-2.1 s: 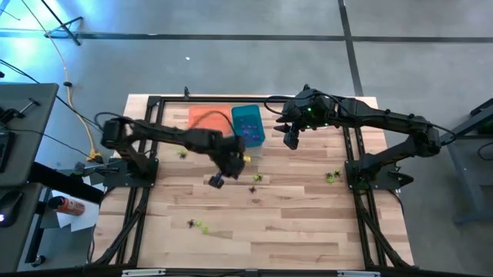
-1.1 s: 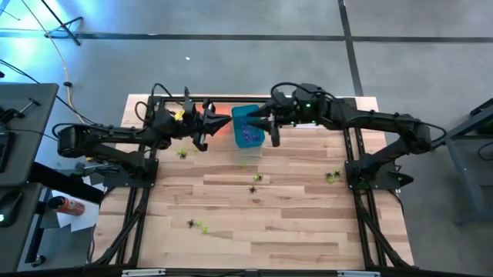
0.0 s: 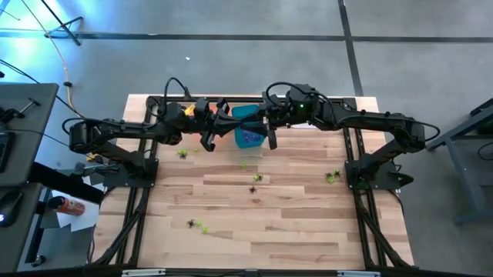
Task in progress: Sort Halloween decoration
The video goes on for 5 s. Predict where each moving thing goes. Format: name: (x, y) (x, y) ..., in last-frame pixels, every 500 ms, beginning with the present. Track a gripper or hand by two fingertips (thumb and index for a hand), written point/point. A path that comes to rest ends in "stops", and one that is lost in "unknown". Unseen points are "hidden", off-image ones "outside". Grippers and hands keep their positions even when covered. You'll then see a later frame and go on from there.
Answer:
black toy spider: (242, 122) (243, 122) (243, 122) (245, 122) hidden hidden hidden hidden (308, 119) (308, 119) hidden
robot's left gripper: (242, 122)/(242, 122) (244, 122)/(243, 123) (246, 120)/(243, 128) (226, 109)/(226, 120) stops
robot's right gripper: (241, 127)/(241, 121) (241, 125)/(241, 124) (242, 122)/(242, 122) (253, 121)/(253, 120) (282, 126)/(282, 125) (309, 108)/(309, 108) (309, 117)/(309, 117) (307, 118)/(308, 118) (304, 116)/(311, 115) (296, 104)/(303, 101) (281, 119)/(284, 113)

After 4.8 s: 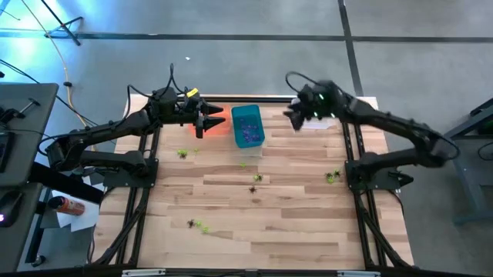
black toy spider: (253, 189) (253, 189) (253, 189) (253, 189) (253, 189) (253, 189) hidden (252, 189) (251, 179) (247, 157) (239, 131)
robot's left gripper: (223, 110)/(225, 119) (223, 110)/(225, 120) (224, 111)/(225, 122) (229, 137)/(228, 149) (251, 168)/(247, 179) (255, 187)/(250, 196) (257, 188)/(251, 196) (254, 187)/(253, 188) (253, 181)/(253, 181) (251, 160)/(251, 160) (238, 126)/(238, 126)
robot's right gripper: (284, 113)/(288, 107) (276, 128)/(278, 120) (274, 130)/(275, 121) (273, 138)/(274, 130) (285, 125)/(286, 116) (286, 130)/(286, 122) (281, 137)/(282, 131) (276, 144)/(278, 137) (276, 143)/(278, 135) (280, 136)/(281, 127) (283, 130)/(284, 120)

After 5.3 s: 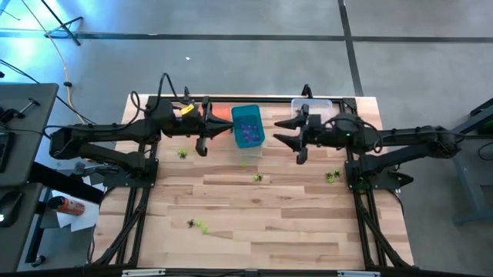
black toy spider: (233, 127) (233, 109) (233, 103) (235, 102) (235, 102) (237, 103) hidden hidden hidden hidden hidden
robot's left gripper: (234, 125)/(234, 125) (232, 104)/(232, 104) (233, 99)/(233, 99) (236, 99)/(236, 99) (236, 100)/(236, 100) (232, 99)/(235, 104) (200, 97)/(207, 107) (202, 107)/(208, 113) stops
robot's right gripper: (274, 135)/(275, 124) (244, 126)/(247, 116) (233, 111)/(239, 102) (232, 110)/(238, 101) (235, 104)/(237, 101) (237, 103)/(237, 103) (285, 101)/(285, 100) (309, 108)/(309, 108) (312, 116)/(312, 116) (311, 116)/(312, 116) (307, 112)/(317, 112)

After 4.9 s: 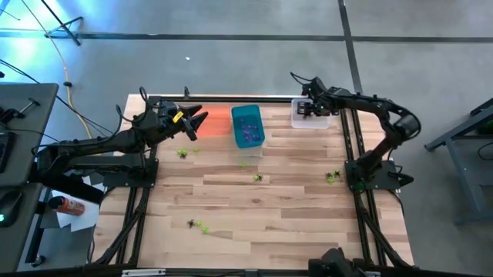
black toy spider: (191, 223) (191, 223) (191, 223) (191, 223) (191, 223) (191, 223) (191, 223) (193, 222) (200, 209) (231, 131) (238, 125)
robot's left gripper: (202, 107)/(208, 113) (205, 111)/(210, 117) (211, 123)/(212, 132) (184, 188)/(179, 197) (193, 221)/(184, 230) (194, 220)/(186, 229) (195, 217)/(190, 225) (192, 221)/(192, 221) (198, 207)/(198, 207) (227, 132)/(227, 132) (239, 123)/(239, 123)
robot's right gripper: (307, 113)/(317, 113) (288, 100)/(293, 98) (279, 120)/(282, 109) (275, 117)/(278, 108) (266, 123)/(271, 116) (267, 126)/(272, 119) (268, 129)/(273, 121) (268, 129)/(273, 121) (267, 130)/(270, 122) (255, 130)/(257, 120) (246, 124)/(250, 112)

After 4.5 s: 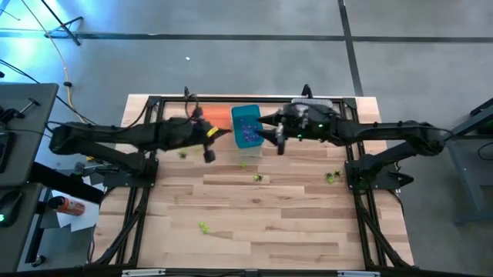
black toy spider: (231, 131) (238, 125) (244, 119) (244, 119) (244, 119) (250, 120) (266, 123) hidden hidden (310, 115) (310, 115)
robot's left gripper: (227, 132)/(227, 132) (239, 123)/(239, 123) (240, 120)/(240, 120) (240, 120)/(240, 120) (241, 120)/(241, 120) (240, 118)/(242, 124) (213, 112)/(218, 123) (215, 113)/(221, 123) (217, 116)/(222, 125) (219, 121)/(224, 130) (218, 127)/(222, 136)
robot's right gripper: (255, 130)/(257, 120) (246, 124)/(250, 112) (242, 126)/(244, 117) (242, 124)/(243, 119) (243, 121)/(243, 120) (243, 121)/(243, 121) (263, 121)/(263, 121) (294, 121)/(294, 121) (314, 108)/(314, 108) (315, 112)/(315, 112) (317, 113)/(317, 113)

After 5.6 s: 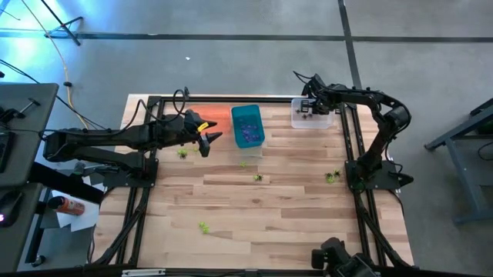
black toy spider: (183, 155) (183, 155) (183, 155) (183, 155) (183, 155) hidden hidden hidden hidden (222, 137) (243, 129)
dark wheeled cart: hidden hidden hidden hidden hidden hidden hidden (451, 271) (453, 258) (456, 234) (454, 212)
human hand: outside outside outside outside outside outside outside outside outside (452, 262)/(441, 250) (435, 226)/(423, 211)
robot's left gripper: (217, 124)/(222, 133) (217, 124)/(222, 133) (217, 124)/(222, 133) (217, 124)/(222, 133) (197, 131)/(202, 138) (182, 156)/(190, 158) (179, 155)/(186, 157) (180, 160)/(185, 161) (195, 155)/(195, 155) (221, 136)/(221, 136) (242, 127)/(242, 127)
robot's right gripper: (317, 113)/(318, 113) (312, 109)/(320, 109) (290, 92)/(295, 91) (266, 137)/(266, 126) (265, 128)/(267, 117) (266, 124)/(269, 114) (267, 123)/(270, 112) (268, 124)/(271, 115) (268, 124)/(271, 115) (264, 122)/(267, 116) (252, 129)/(257, 128)

